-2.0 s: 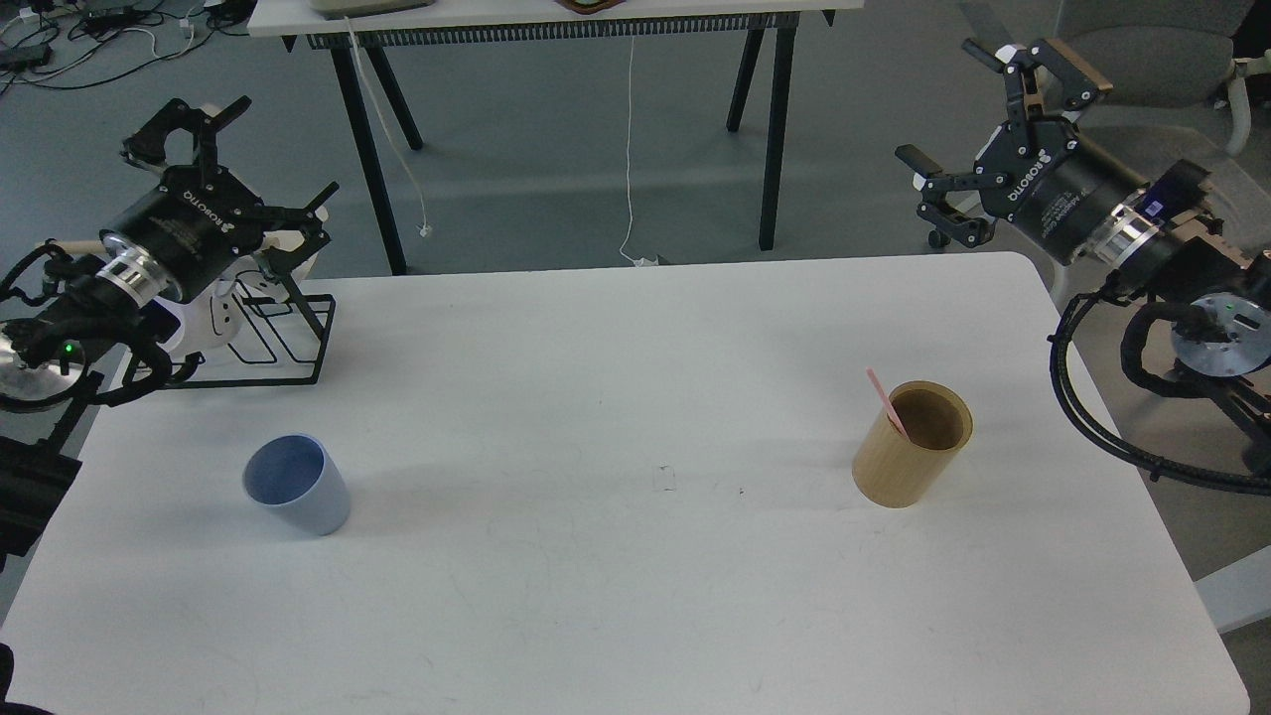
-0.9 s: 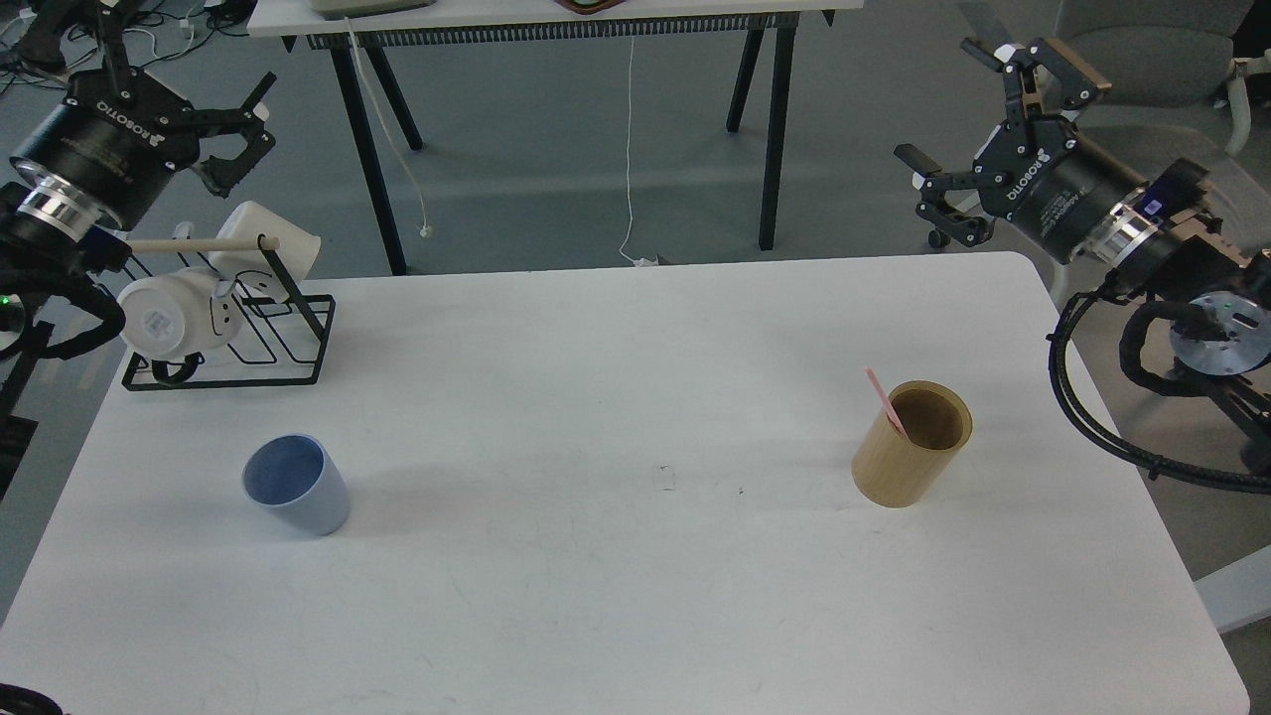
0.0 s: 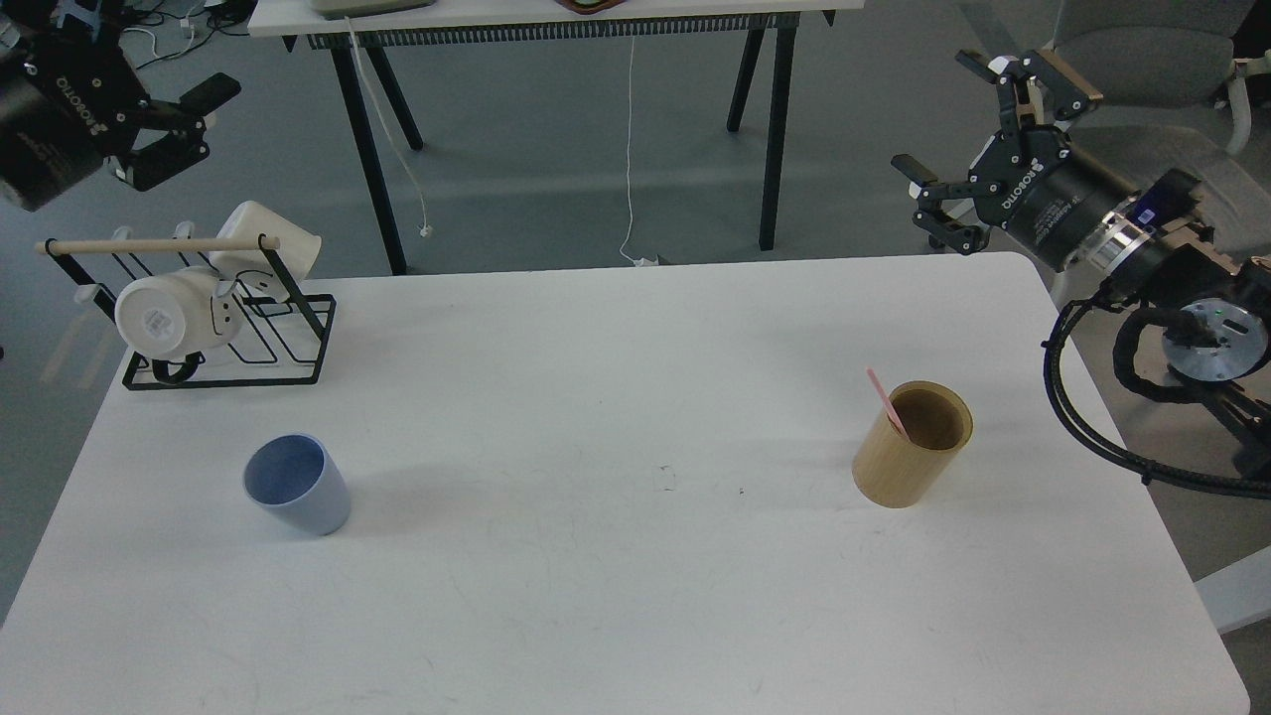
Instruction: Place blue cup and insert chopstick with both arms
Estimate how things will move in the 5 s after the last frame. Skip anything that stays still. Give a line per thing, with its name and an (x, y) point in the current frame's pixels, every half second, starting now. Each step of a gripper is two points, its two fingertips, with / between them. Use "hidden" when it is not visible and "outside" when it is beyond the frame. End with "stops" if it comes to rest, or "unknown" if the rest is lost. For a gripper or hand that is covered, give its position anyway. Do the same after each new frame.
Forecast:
blue cup: (296, 485) (296, 485) (296, 485) (296, 485) (296, 485) (296, 485) (296, 485) (294, 490) (319, 457) (484, 375) (651, 419)
robot's left gripper: outside/(236, 87) (199, 28)/(209, 108) (244, 91)/(246, 150) (318, 413)/(260, 387) (276, 458)/(216, 436) (281, 465)/(229, 452) (283, 468)/(250, 460) (268, 467)/(261, 465) (281, 450)/(281, 450) (476, 325)/(475, 325) (659, 383)/(659, 381)
robot's right gripper: (955, 64)/(896, 159) (965, 84)/(907, 176) (967, 90)/(909, 181) (978, 93)/(920, 183) (971, 101)/(914, 190) (969, 110)/(913, 198) (970, 114)/(914, 202) (970, 123)/(914, 209) (972, 122)/(916, 208) (1118, 65)/(1041, 150) (1161, 68)/(1082, 152)

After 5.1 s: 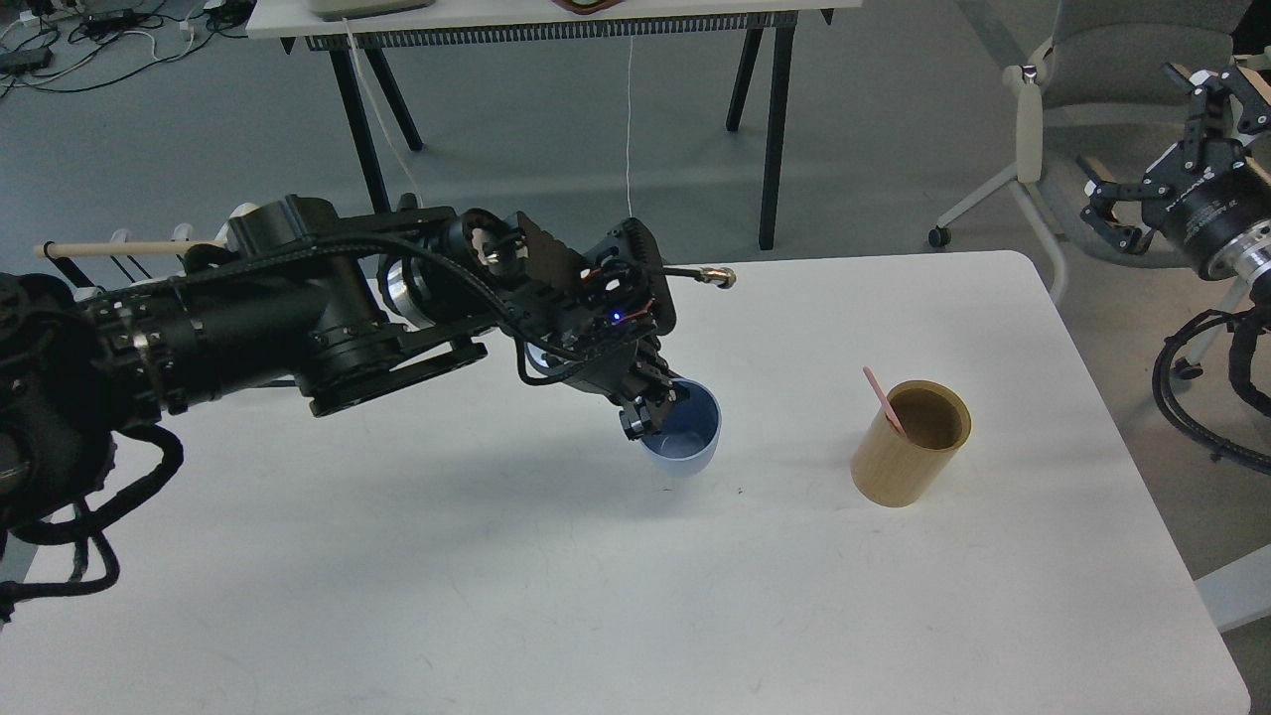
blue cup: (679, 427) (697, 457) (682, 461) stops
robot's left gripper: (676, 392)/(675, 390) (706, 435)/(704, 430) (687, 444)/(683, 427) (702, 440)/(690, 409) (765, 301)/(718, 281) (705, 180)/(672, 211) (684, 133)/(660, 180) (617, 116)/(612, 178) (613, 130)/(608, 191) (616, 145)/(611, 206) (608, 159)/(604, 220)
robot's right gripper: (1160, 74)/(1081, 157) (1159, 82)/(1082, 165) (1149, 90)/(1074, 172) (1142, 98)/(1068, 179) (1089, 87)/(1053, 177) outside/(1220, 67) (1218, 32)/(1160, 132) (1038, 87)/(1069, 138) (923, 364)/(978, 312) (886, 424)/(932, 365) (842, 436)/(871, 396)

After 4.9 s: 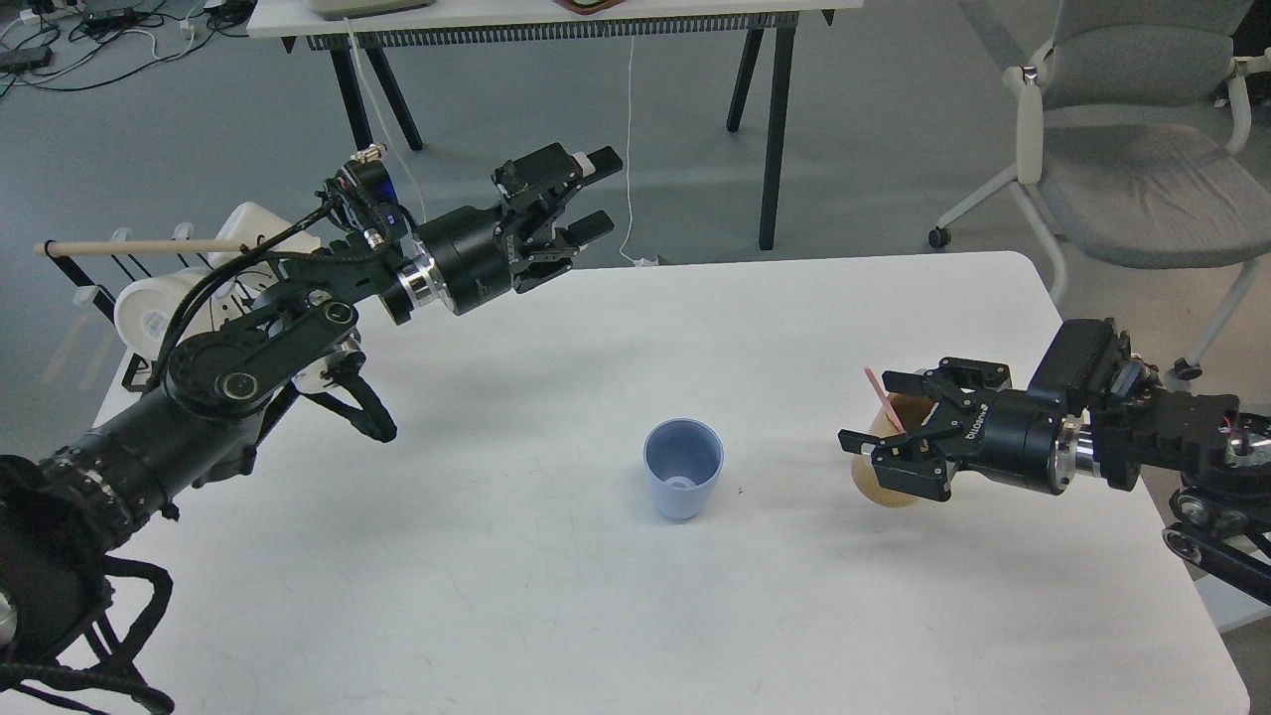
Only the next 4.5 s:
pink chopstick: (898, 421) (898, 425) (896, 419) (940, 381) (938, 259) (760, 343) (688, 392) (699, 432) (731, 443) (731, 443)
robot's left gripper: (609, 159)/(604, 220) (609, 161)/(605, 221) (604, 165)/(600, 225) (608, 167)/(604, 227) (595, 191)/(590, 250) (575, 210)/(572, 269) (569, 215)/(566, 274) (569, 215)/(567, 274) (570, 214)/(567, 273) (545, 168)/(558, 236)
robot's right gripper: (842, 437)/(875, 391) (847, 425)/(867, 397) (861, 405)/(865, 399) (913, 350)/(917, 345) (924, 208)/(926, 205) (723, 313)/(724, 311) (673, 352)/(675, 350) (664, 390)/(696, 346) (699, 281)/(748, 237) (948, 26)/(906, 104)

